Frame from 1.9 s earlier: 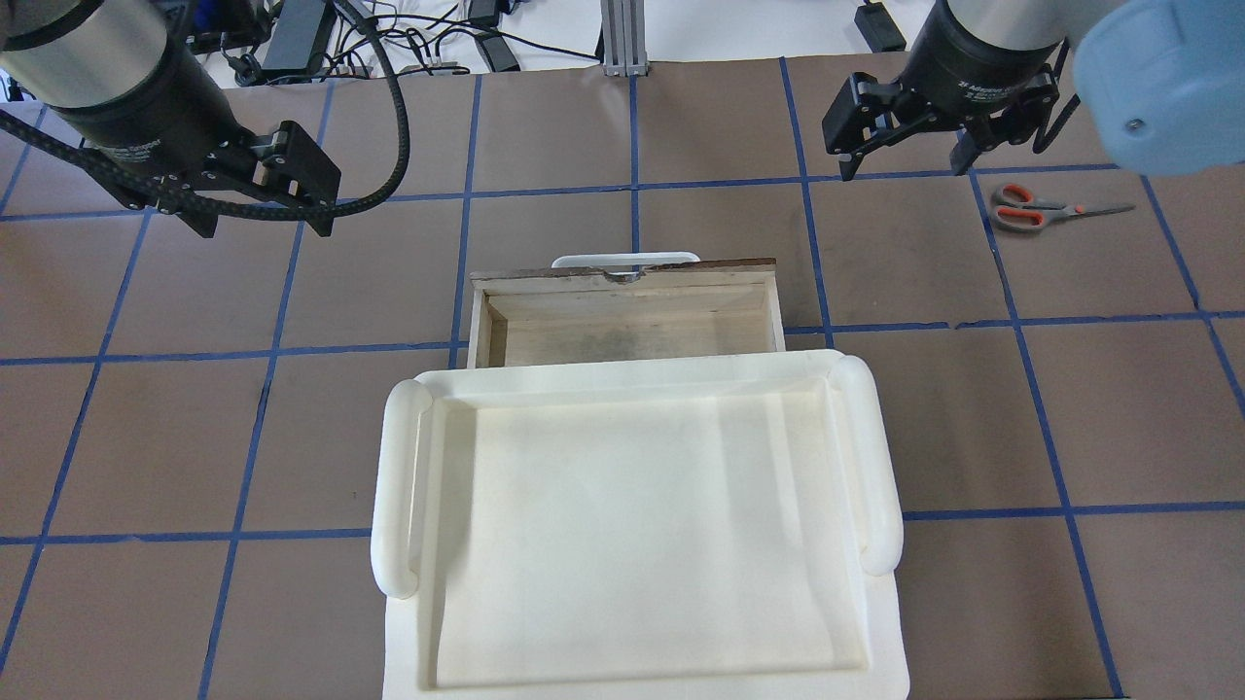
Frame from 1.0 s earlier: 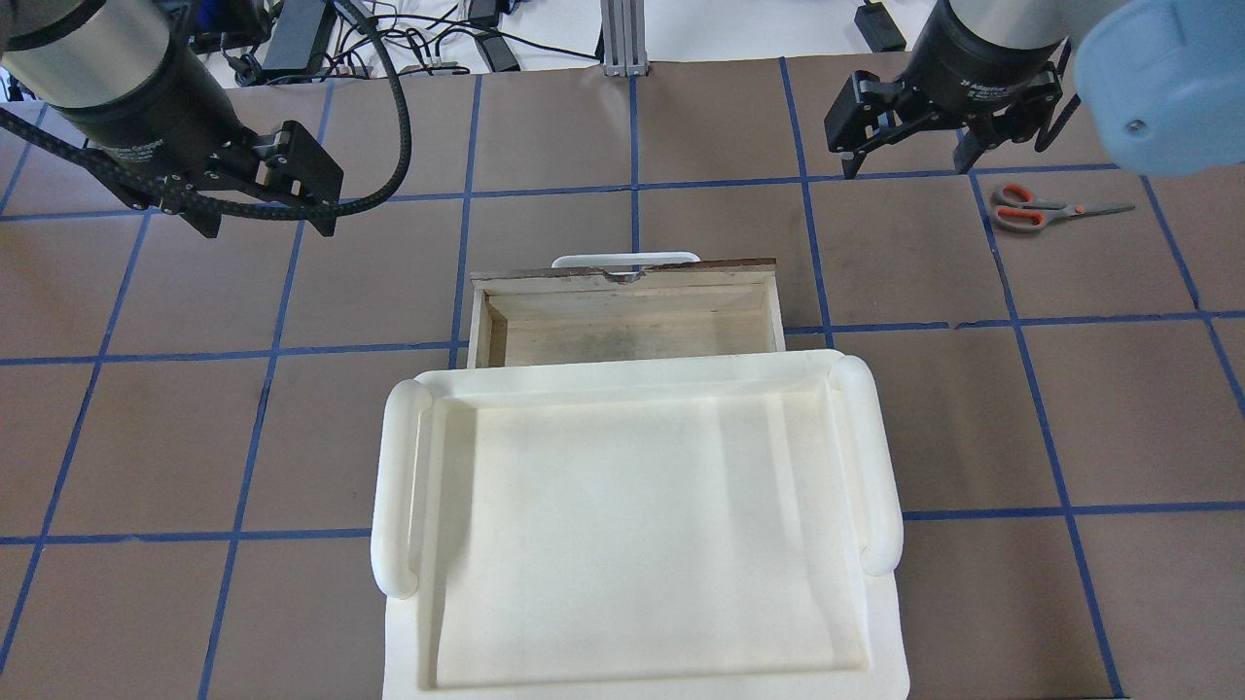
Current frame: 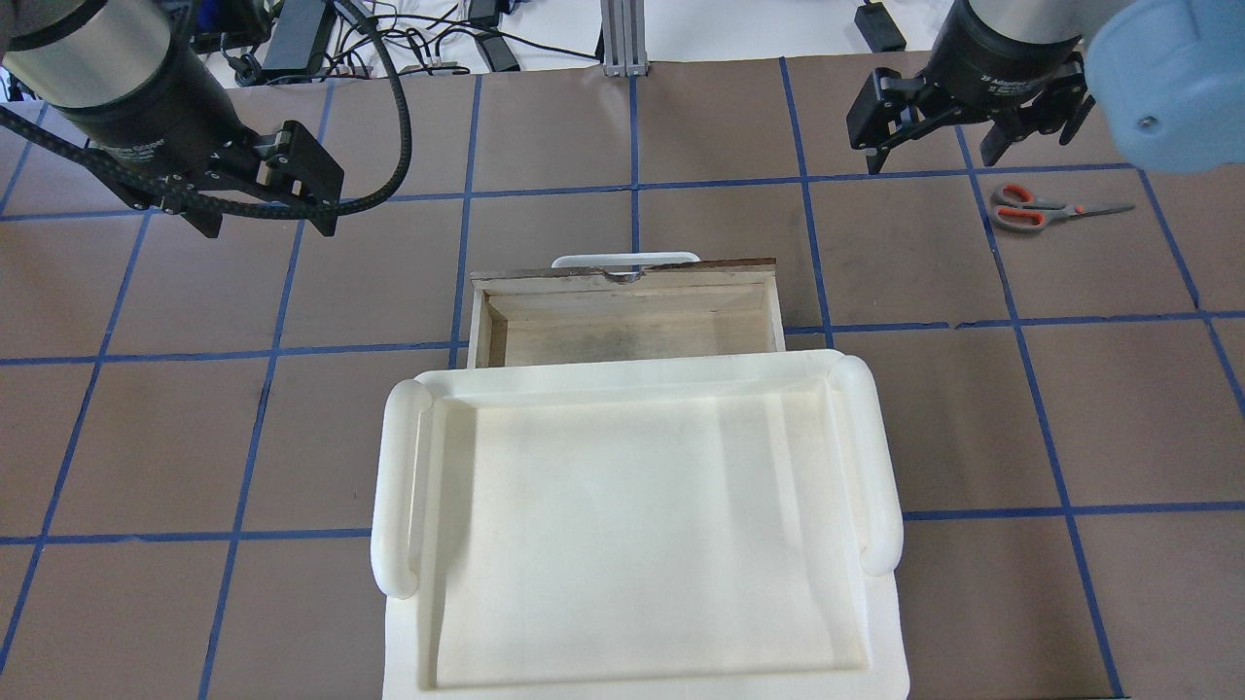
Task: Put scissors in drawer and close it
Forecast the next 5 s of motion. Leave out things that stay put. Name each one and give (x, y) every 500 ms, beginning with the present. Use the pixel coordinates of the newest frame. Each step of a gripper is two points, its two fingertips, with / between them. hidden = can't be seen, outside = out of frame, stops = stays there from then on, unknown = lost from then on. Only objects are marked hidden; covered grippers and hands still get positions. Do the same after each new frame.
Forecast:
robot's right gripper: (876, 164)/(981, 156) (870, 164)/(976, 158) (854, 161)/(958, 158) (861, 164)/(963, 160) (899, 165)/(997, 157) (984, 183)/(1060, 150) (1018, 203)/(1062, 153) (1038, 214)/(1063, 160) (1042, 214)/(1058, 157) (1067, 221)/(1070, 162) (1093, 220)/(1087, 162)

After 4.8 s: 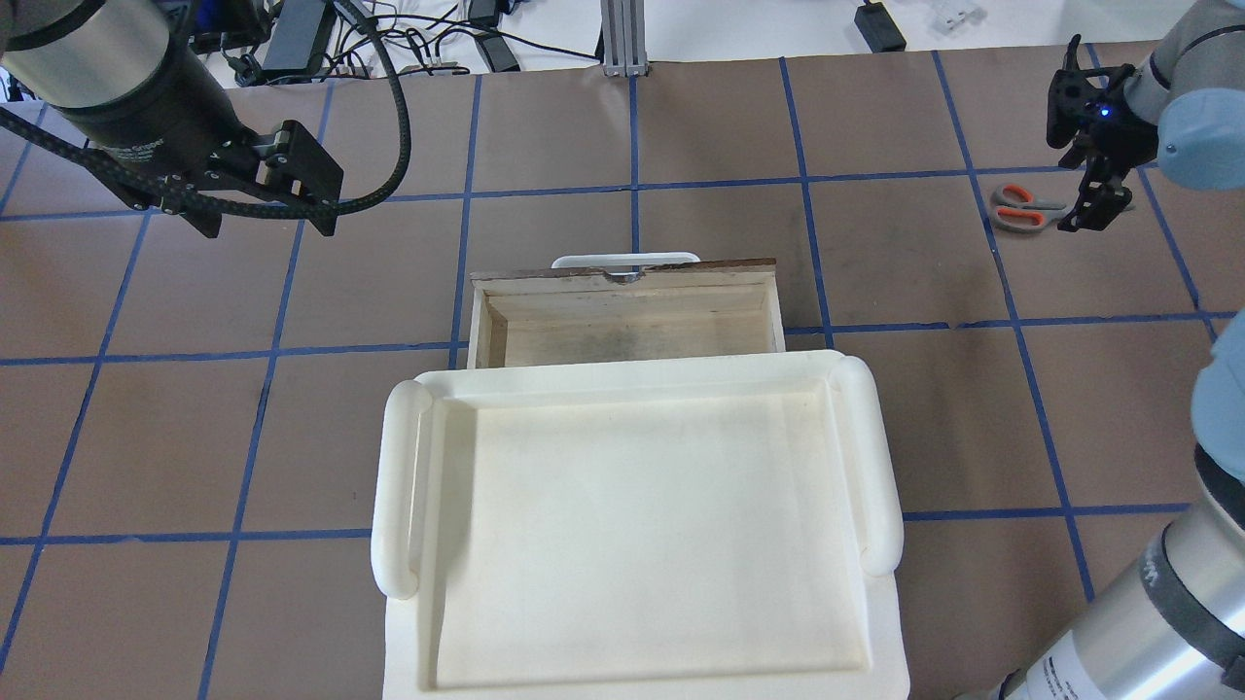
orange and grey scissors: (1051, 208) (1051, 208) (1051, 208) (1051, 208) (1051, 208) (1051, 211) (1052, 209) (1052, 182) (978, 160) (894, 143) (806, 164)
robot's right gripper: (1083, 220)/(1080, 162) (1092, 223)/(1082, 168) (1083, 233)/(1068, 179) (1083, 227)/(1067, 174) (1077, 235)/(1059, 183) (1067, 232)/(1053, 195) (1063, 218)/(1054, 197) (1060, 183)/(1050, 161) (1008, 164)/(998, 140) (908, 166)/(902, 140) (799, 194)/(796, 166)

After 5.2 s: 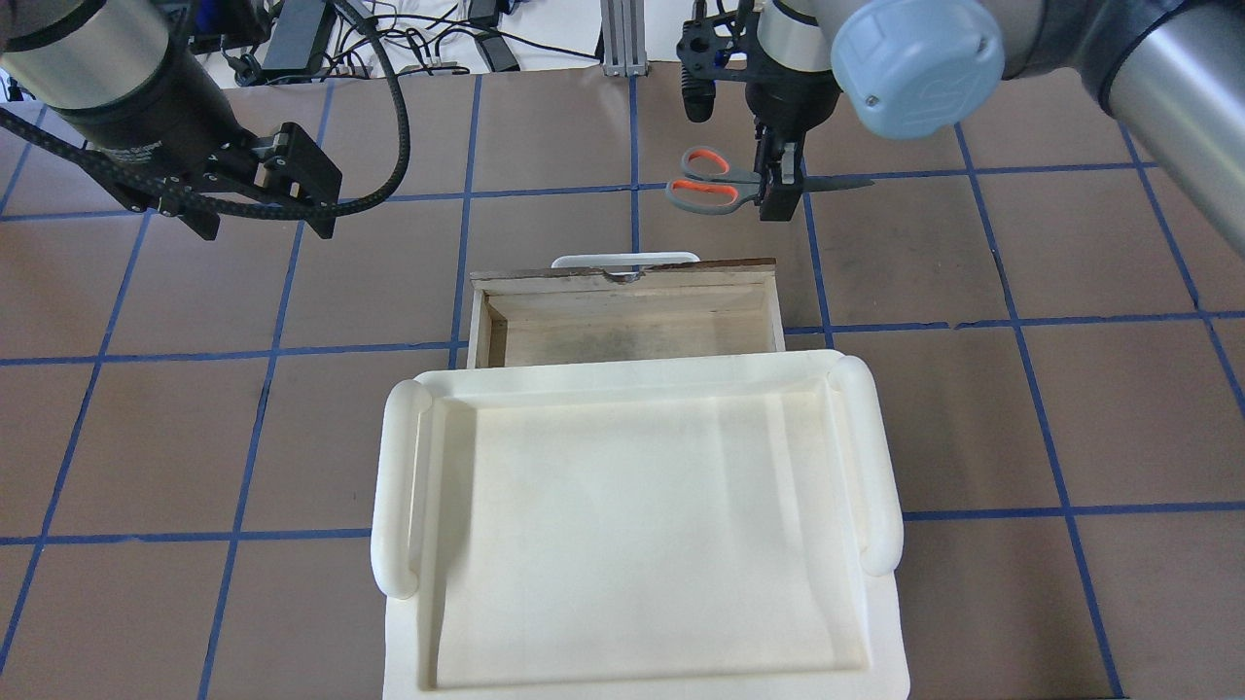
orange and grey scissors: (751, 183) (673, 246) (641, 293) (629, 313) (625, 332) (626, 344) (628, 345) (634, 354) stops
robot's left gripper: (220, 231)/(327, 228) (220, 231)/(327, 228) (220, 231)/(327, 228) (220, 231)/(327, 228) (221, 231)/(327, 228) (221, 231)/(328, 228) (222, 230)/(328, 228) (222, 231)/(329, 229) (248, 221)/(351, 212) (327, 180)/(421, 173) (402, 160)/(486, 157)
robot's right gripper: (756, 214)/(754, 186) (687, 270)/(687, 241) (657, 318)/(657, 289) (641, 344)/(641, 315) (641, 360)/(640, 332) (643, 369)/(642, 342) (642, 363)/(642, 332) (633, 332)/(657, 261) (692, 236)/(760, 189) (766, 193)/(850, 173) (826, 165)/(915, 150)

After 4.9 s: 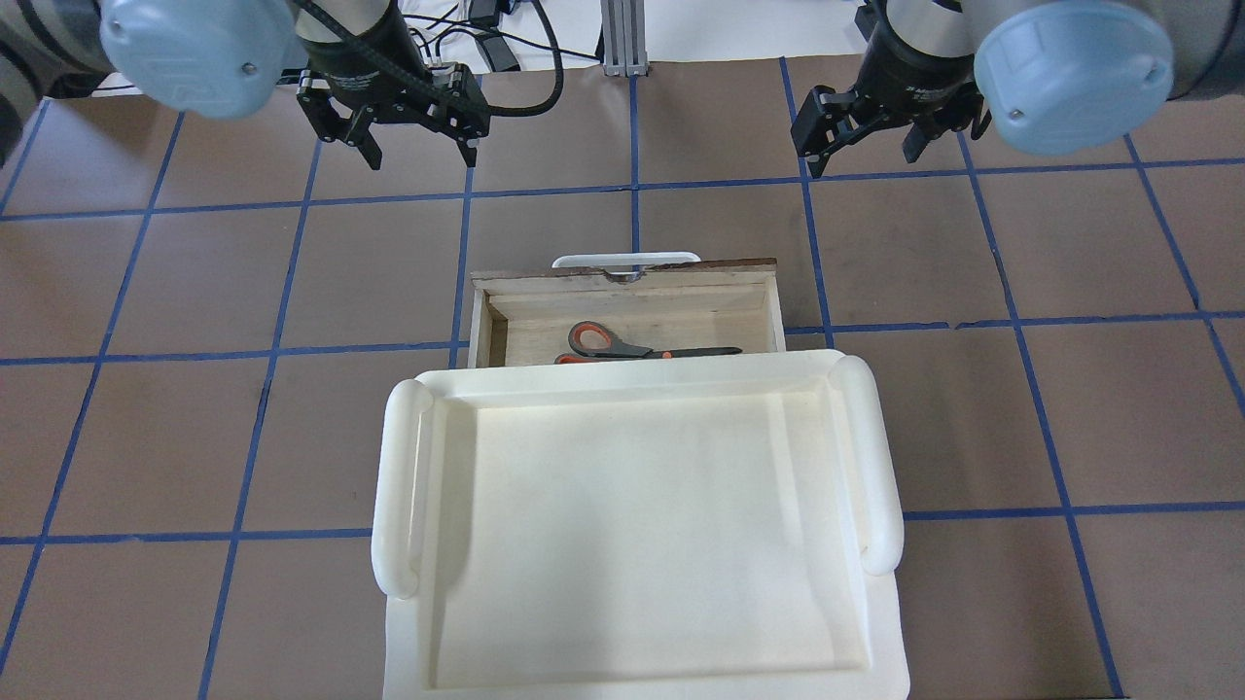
wooden drawer with white handle: (626, 327) (626, 327) (626, 327) (626, 327) (626, 327) (626, 327) (625, 332) (623, 339) (621, 357) (621, 376) (621, 389)
robot's left gripper: (392, 161)/(478, 158) (481, 177)/(556, 178) (539, 195)/(610, 195) (560, 225)/(629, 228) (560, 240)/(629, 244) (556, 250)/(626, 255) (552, 258)/(624, 262) (549, 262)/(621, 267) (542, 271)/(616, 276) (534, 291)/(609, 297) (526, 305)/(603, 311)
robot's right gripper: (822, 167)/(910, 153) (838, 161)/(933, 145) (843, 178)/(938, 162) (846, 182)/(942, 166) (847, 180)/(942, 163) (848, 181)/(944, 163) stops

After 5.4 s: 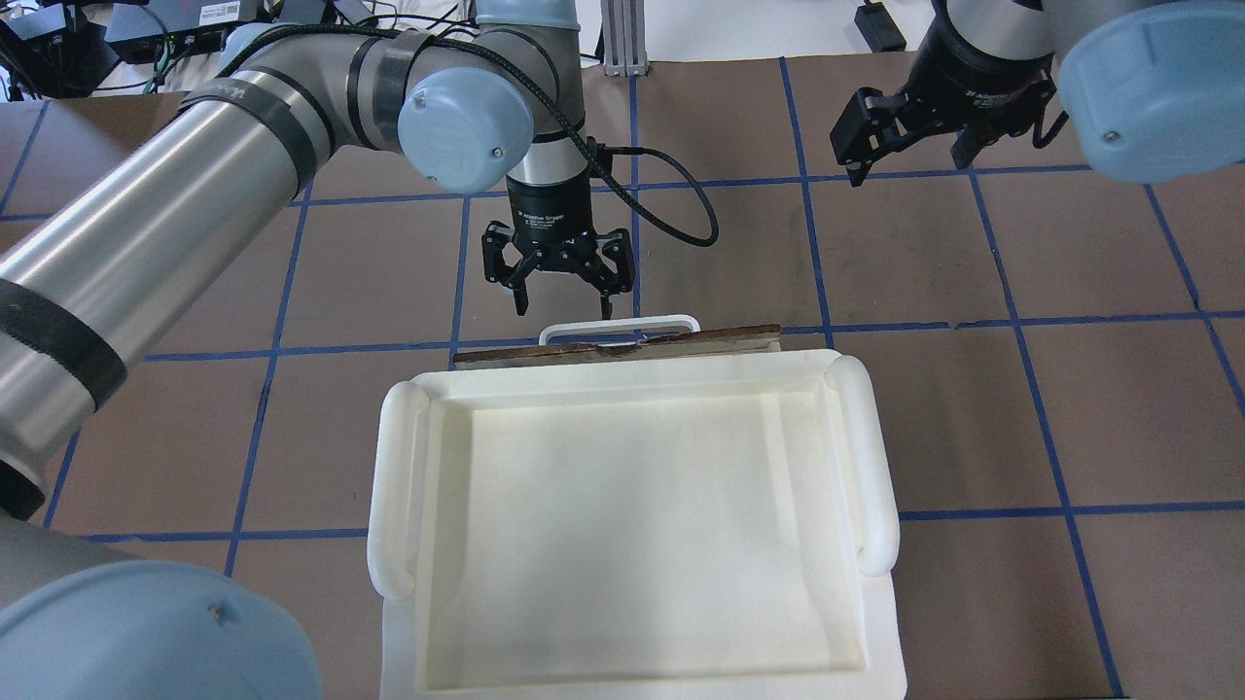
wooden drawer with white handle: (621, 399) (622, 410) (622, 412) (622, 412) (622, 412) (623, 417) (624, 424) hidden hidden hidden hidden
robot's left gripper: (524, 314)/(602, 319) (514, 323)/(592, 328) (524, 305)/(600, 309) (536, 307)/(612, 309) (536, 324)/(614, 325) (541, 337)/(619, 336) (538, 347)/(617, 347) (534, 360)/(614, 360) (531, 371)/(611, 371) (535, 375)/(615, 374) (537, 380)/(618, 378)

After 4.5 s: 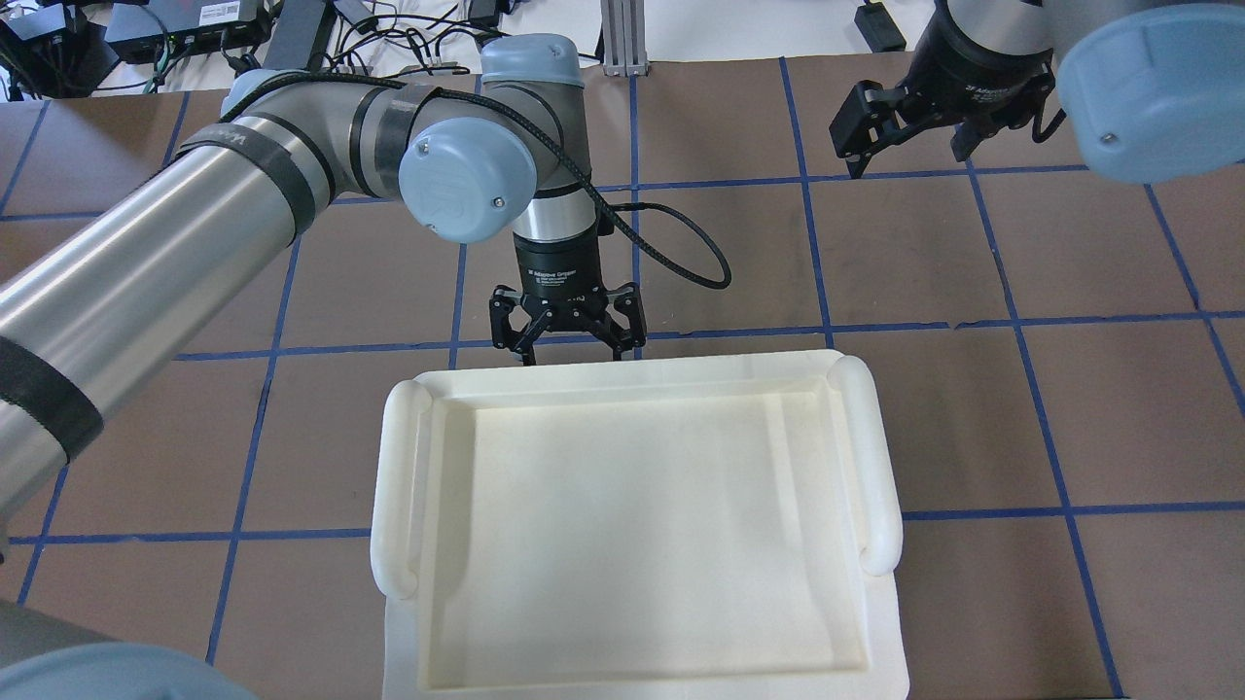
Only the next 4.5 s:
robot's left gripper: (535, 376)/(615, 375) (537, 380)/(618, 378) (532, 366)/(613, 364) (518, 319)/(599, 315) (434, 255)/(522, 249) (332, 208)/(431, 198) (256, 174)/(362, 163) (255, 183)/(362, 173) (260, 200)/(366, 190) (264, 202)/(369, 193)

